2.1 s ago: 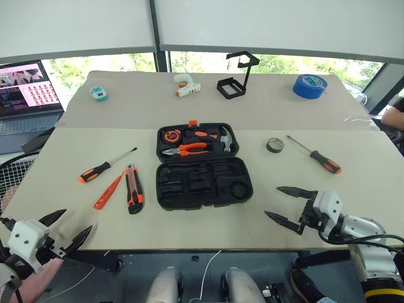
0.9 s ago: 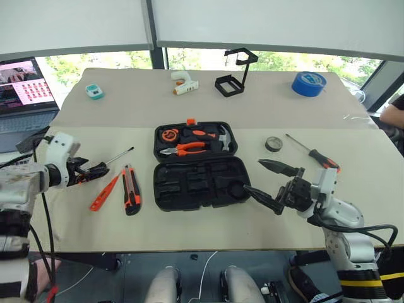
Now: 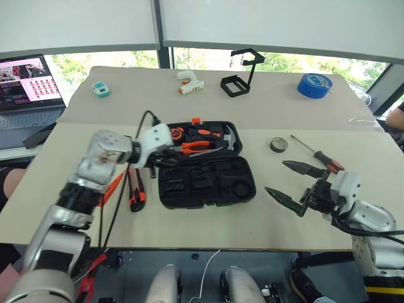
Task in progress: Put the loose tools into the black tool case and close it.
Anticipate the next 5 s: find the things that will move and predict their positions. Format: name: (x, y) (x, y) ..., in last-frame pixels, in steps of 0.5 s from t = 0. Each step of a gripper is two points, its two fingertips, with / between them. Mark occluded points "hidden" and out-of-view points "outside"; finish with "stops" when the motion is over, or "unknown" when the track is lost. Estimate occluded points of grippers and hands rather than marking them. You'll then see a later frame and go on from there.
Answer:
black and orange screwdriver: (191, 156) (193, 167) stops
black and orange screwdriver: (319, 156) (319, 156) (319, 156) (319, 156) (319, 156) (319, 156) (319, 156) (319, 155) (320, 155) (290, 121) (212, 172)
left gripper: (182, 153)/(181, 163) (182, 165)/(183, 172) (188, 164)/(190, 171) (196, 166)/(197, 169) (190, 158)/(193, 166) (163, 151)/(172, 170) (149, 161)/(164, 184) (164, 157)/(178, 181) (175, 160)/(187, 186) (170, 163)/(182, 188) (151, 181)/(164, 203)
right gripper: (282, 162)/(264, 187) (280, 164)/(263, 189) (279, 165)/(261, 189) (277, 167)/(260, 191) (294, 171)/(275, 192) (336, 185)/(311, 198) (354, 171)/(327, 182) (348, 155)/(329, 165) (335, 160)/(326, 166) (312, 127)/(308, 138) (230, 165)/(231, 177)

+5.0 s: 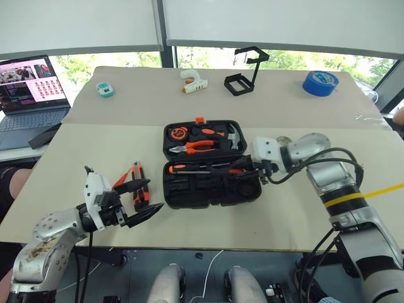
black and orange screwdriver: (196, 169) (196, 169) (196, 169) (195, 169) (191, 169) (189, 170) (186, 170) (187, 170) (189, 170) (195, 169) (195, 169)
black and orange screwdriver: (212, 172) (210, 170) (209, 170) (208, 171) (206, 173) (204, 174) (202, 174) (204, 174) (208, 174) (213, 174) (213, 174)
left gripper: (151, 181)/(164, 203) (153, 180)/(168, 203) (148, 177)/(164, 200) (142, 175)/(160, 197) (134, 179)/(154, 198) (132, 180)/(151, 199) (130, 179)/(150, 197) (107, 186)/(130, 202) (65, 204)/(93, 214) (40, 225)/(69, 228) (91, 195)/(109, 198)
right gripper: (230, 165)/(231, 177) (229, 162)/(229, 174) (220, 164)/(220, 172) (211, 166)/(211, 171) (207, 167)/(207, 171) (204, 168)/(204, 172) (195, 168)/(196, 172) (216, 162)/(214, 174) (251, 157)/(245, 182) (264, 169)/(260, 200) (253, 154)/(250, 192)

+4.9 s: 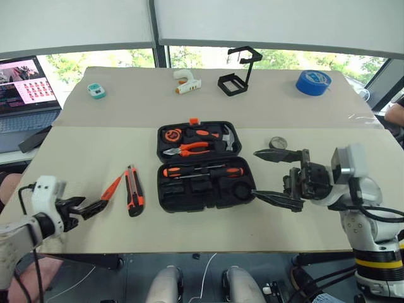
orange voltage tester pen: (109, 191) (106, 184) (135, 177) (191, 179) (192, 180) stops
left gripper: (86, 198)/(108, 201) (98, 185)/(107, 188) (128, 176)/(133, 182) (182, 174)/(186, 183) (185, 173)/(188, 183) (187, 166)/(190, 182) (191, 157)/(193, 170) (190, 172)/(191, 175) (191, 174)/(192, 177) (195, 175)/(196, 178) (166, 172)/(172, 180)
right gripper: (253, 153)/(251, 192) (256, 158)/(251, 193) (267, 161)/(260, 194) (277, 165)/(268, 196) (275, 169)/(266, 200) (272, 169)/(263, 200) (270, 169)/(261, 199) (269, 168)/(259, 198) (269, 167)/(259, 198) (267, 167)/(257, 196) (276, 171)/(266, 201)

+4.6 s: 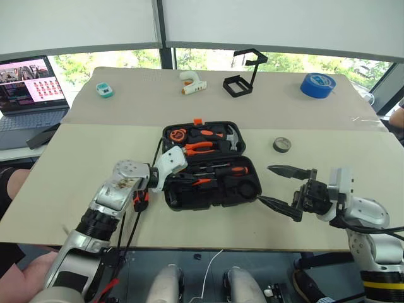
orange and black utility knife: (136, 189) (136, 189) (136, 189) (137, 189) (139, 188) (129, 180) (170, 185) (203, 193) (203, 195) (204, 196) (205, 197)
left gripper: (197, 177)/(198, 181) (158, 170)/(166, 180) (102, 175)/(121, 193) (115, 182)/(135, 191) (129, 190)/(149, 190) (123, 182)/(137, 183) (159, 185)/(170, 194) (190, 191)/(196, 203) (191, 192)/(196, 204) (200, 174)/(204, 194) (206, 176)/(208, 190)
right gripper: (266, 167)/(257, 196) (278, 172)/(268, 202) (288, 177)/(278, 208) (277, 170)/(268, 202) (265, 164)/(258, 196) (266, 167)/(258, 199) (283, 172)/(274, 203) (294, 174)/(282, 205) (293, 174)/(281, 204) (289, 173)/(278, 203) (286, 174)/(274, 203)

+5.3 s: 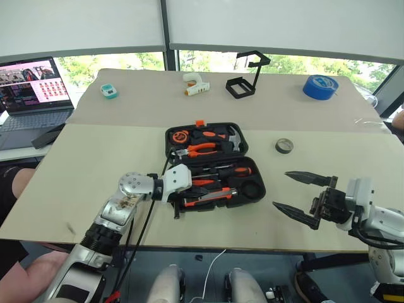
orange and black utility knife: (208, 197) (208, 198) (204, 198) (204, 198) (204, 198) (204, 198) (204, 198) (204, 198) (204, 198) (203, 199) (201, 203)
small black tape roll: (278, 145) (278, 145) (278, 145) (279, 144) (281, 144) (276, 148) (266, 163) (255, 179) (248, 187) (249, 190) (248, 199)
left gripper: (208, 189)/(208, 193) (208, 191)/(209, 194) (144, 150)/(159, 172) (148, 144)/(163, 166) (168, 144)/(181, 166) (173, 149)/(182, 173) (173, 160)/(182, 185) (172, 170)/(182, 197) (165, 170)/(175, 194) (145, 161)/(153, 169) (162, 164)/(165, 169)
right gripper: (284, 173)/(272, 202) (282, 174)/(270, 201) (348, 198)/(321, 210) (320, 143)/(296, 157) (284, 134)/(269, 148) (275, 142)/(263, 152) (266, 159)/(255, 169) (257, 176)/(247, 186) (251, 177)/(247, 188) (260, 155)/(256, 166) (251, 161)/(249, 166)

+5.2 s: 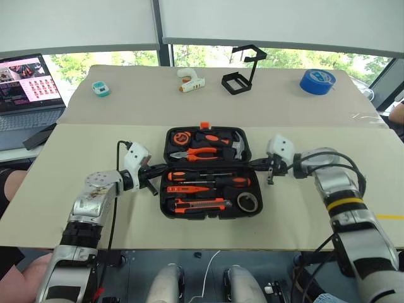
black tool case: (210, 173) (209, 182) (207, 182) (208, 177) (210, 171) (211, 170) (210, 190) (211, 203) (210, 200) (204, 184) (201, 175)
black and orange screwdriver: (198, 175) (198, 184) (196, 183) (197, 181) (198, 177) (198, 177) (196, 181) hidden hidden hidden hidden
black and orange screwdriver: (217, 182) (217, 193) (215, 192) (216, 188) (217, 184) (218, 184) (215, 188) hidden hidden hidden hidden
orange voltage tester pen: (190, 189) (187, 198) (186, 198) (187, 194) (189, 190) (190, 192) (187, 195) hidden hidden hidden hidden
orange and black utility knife: (200, 205) (197, 216) (195, 215) (197, 211) (200, 205) (201, 208) (197, 212) hidden hidden hidden hidden
small black tape roll: (247, 202) (246, 217) (244, 215) (246, 210) (248, 202) (249, 204) (246, 209) hidden hidden hidden hidden
left gripper: (169, 165)/(170, 169) (167, 170)/(168, 174) (170, 151)/(172, 155) (172, 153)/(173, 156) (169, 151)/(170, 155) (163, 152)/(164, 156) (146, 170)/(151, 176) (132, 176)/(139, 185) (158, 165)/(159, 168) (156, 177)/(156, 180) (145, 172)/(145, 175)
right gripper: (247, 163)/(247, 167) (247, 174)/(247, 178) (253, 155)/(252, 158) (248, 152)/(247, 156) (245, 150)/(244, 155) (252, 150)/(251, 154) (264, 174)/(262, 179) (276, 202)/(272, 211) (256, 232)/(255, 234) (239, 194)/(238, 197) (244, 172)/(244, 174)

